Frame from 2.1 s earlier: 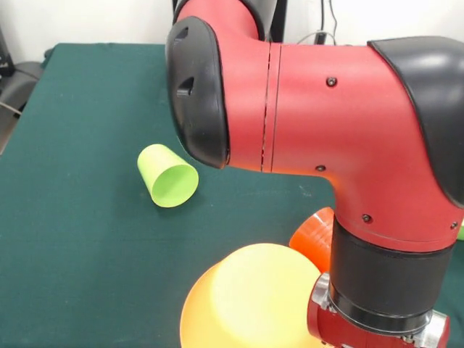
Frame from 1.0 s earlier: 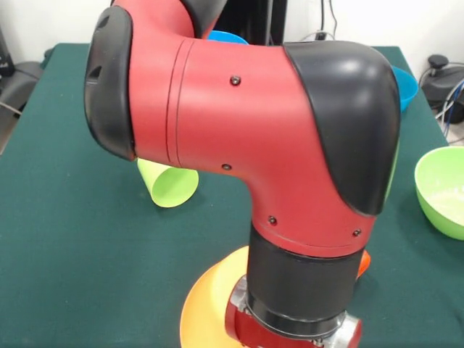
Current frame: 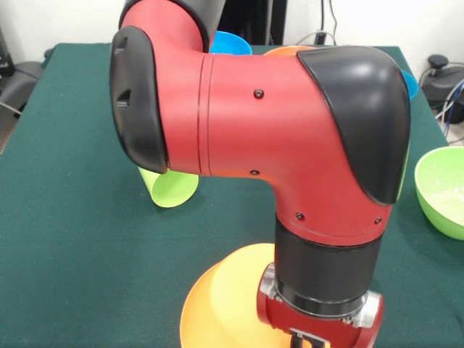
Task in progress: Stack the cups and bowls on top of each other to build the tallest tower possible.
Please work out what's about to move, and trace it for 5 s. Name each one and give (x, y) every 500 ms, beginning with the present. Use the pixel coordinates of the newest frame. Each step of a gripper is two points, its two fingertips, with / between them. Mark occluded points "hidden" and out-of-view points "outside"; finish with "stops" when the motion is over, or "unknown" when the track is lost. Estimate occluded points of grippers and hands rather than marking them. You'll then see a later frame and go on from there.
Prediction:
large orange bowl: (265, 328) (262, 313) (256, 300) (248, 285) (244, 273) (243, 268) (240, 265) (238, 263) (238, 260) (238, 247) (241, 233)
orange ribbed cup: (330, 247) (337, 243) (339, 242) (341, 241) (343, 240) (345, 239) (343, 240) (342, 241) (342, 240) (344, 239) (346, 239)
gripper: outside outside (288, 331)/(288, 331) (269, 304)/(269, 304) (264, 291)/(264, 291) (263, 284)/(263, 284) (256, 284)/(256, 284) (245, 292)/(245, 292) (238, 303)/(238, 303) (234, 296)/(234, 296) (236, 282)/(236, 282)

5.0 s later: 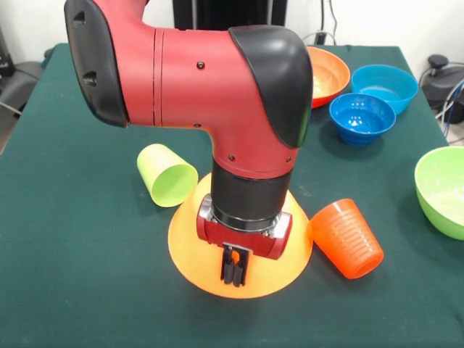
large orange bowl: (241, 233) (244, 216) (248, 206) (251, 197) (254, 188) (258, 179) (261, 170) (262, 166) stops
green cup: (167, 175) (154, 180) (152, 180) (156, 179) (162, 177) (166, 175) stops
orange ribbed cup: (346, 239) (344, 239) (337, 243) (328, 247) (318, 253) (315, 255) (317, 254) (318, 253) (319, 252) (322, 252) (325, 249)
gripper: (236, 282)/(236, 282) (237, 265)/(237, 265) (237, 258)/(237, 258) (235, 246)/(235, 246) (242, 237)/(242, 237) (254, 227)/(254, 227) (259, 221)/(259, 221) (259, 214)/(259, 214) (265, 220)/(265, 220) (276, 247)/(276, 247) (291, 239)/(291, 239)

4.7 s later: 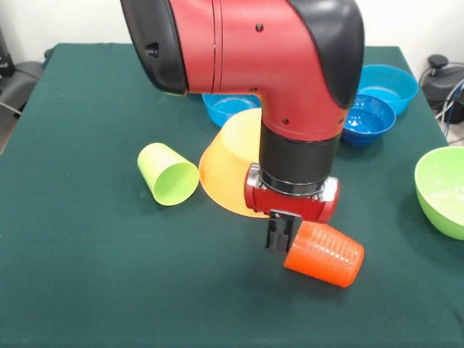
gripper: (281, 251)/(281, 251) (295, 221)/(295, 221) (312, 171)/(312, 171) (307, 145)/(307, 145) (288, 119)/(288, 119) (266, 105)/(266, 105) (265, 107)/(265, 107) (280, 108)/(280, 108) (285, 111)/(285, 111) (279, 115)/(279, 115) (275, 116)/(275, 116)

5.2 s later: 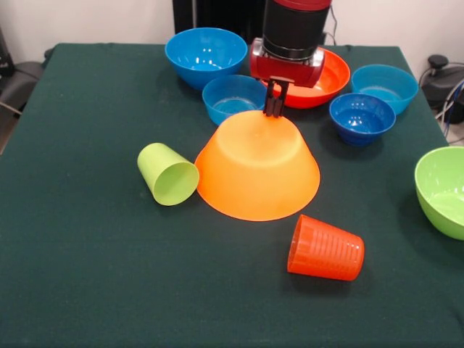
large orange bowl: (257, 167) (257, 167) (255, 167) (251, 173) (243, 188) (240, 192) stops
green cup: (167, 174) (167, 174) (167, 174) (166, 175) (154, 180) (151, 181) stops
gripper: (275, 116)/(275, 116) (274, 115)/(274, 115) (273, 116)/(273, 116) (267, 122)/(267, 122) (261, 135)/(261, 135) (259, 136)/(259, 136) (259, 136)/(259, 136) (259, 137)/(259, 137) (258, 137)/(258, 137) (258, 135)/(258, 135) (260, 123)/(260, 123)

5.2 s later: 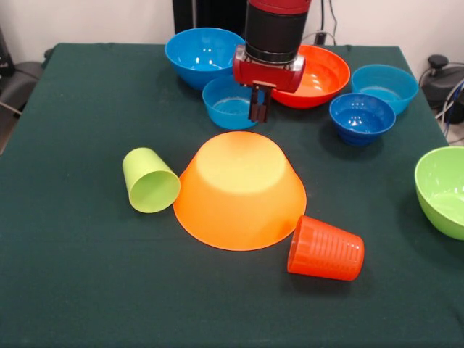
gripper: (260, 121)/(260, 121) (261, 122)/(261, 122) (263, 120)/(249, 117) (271, 119)/(247, 114) (282, 115)/(258, 110) (302, 112)/(277, 108) (330, 112)/(305, 107) (349, 118)/(323, 112) (359, 137)/(332, 131) (369, 155)/(342, 146) (382, 163)/(354, 154)

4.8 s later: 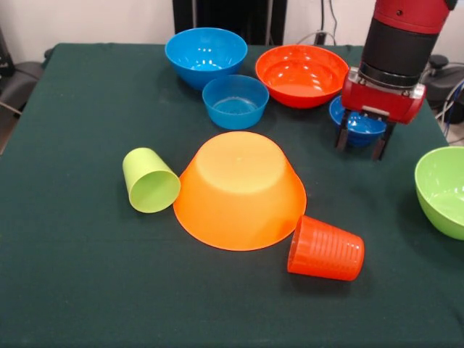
gripper: (376, 160)/(349, 152) (388, 163)/(359, 154) (399, 152)/(369, 143) (413, 127)/(382, 118) (424, 129)/(391, 120) (432, 147)/(398, 137) (429, 168)/(398, 157) (416, 179)/(386, 168) (408, 183)/(379, 172) (442, 191)/(411, 182) outside/(444, 185)

